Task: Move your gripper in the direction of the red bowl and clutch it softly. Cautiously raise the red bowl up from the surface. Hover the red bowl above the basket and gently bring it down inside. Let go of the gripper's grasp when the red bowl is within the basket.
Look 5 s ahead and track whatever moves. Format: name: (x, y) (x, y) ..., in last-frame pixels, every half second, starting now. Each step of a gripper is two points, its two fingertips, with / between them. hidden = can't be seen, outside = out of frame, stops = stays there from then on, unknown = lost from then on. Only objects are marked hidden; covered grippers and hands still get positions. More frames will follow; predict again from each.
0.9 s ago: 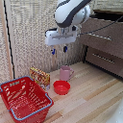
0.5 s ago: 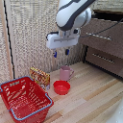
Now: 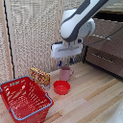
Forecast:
red bowl: (62, 88) (62, 88) (62, 88) (62, 88) (62, 88) (62, 88) (63, 86) (64, 78) (66, 71) (64, 65) (56, 65)
gripper: (72, 62)/(62, 64) (74, 73)/(65, 76) (75, 82)/(66, 84) (75, 87)/(66, 90) (74, 87)/(67, 90) (71, 88)/(69, 88) (71, 87)/(70, 87) (73, 80)/(73, 80) (74, 70)/(74, 70) (74, 63)/(73, 63) (66, 63)/(65, 63)

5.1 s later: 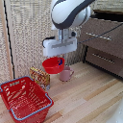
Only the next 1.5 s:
red bowl: (53, 65) (39, 73) (27, 82) (23, 86)
gripper: (63, 63)/(63, 63) (51, 70)/(50, 70) (37, 78)/(37, 78) (32, 83)/(31, 83)

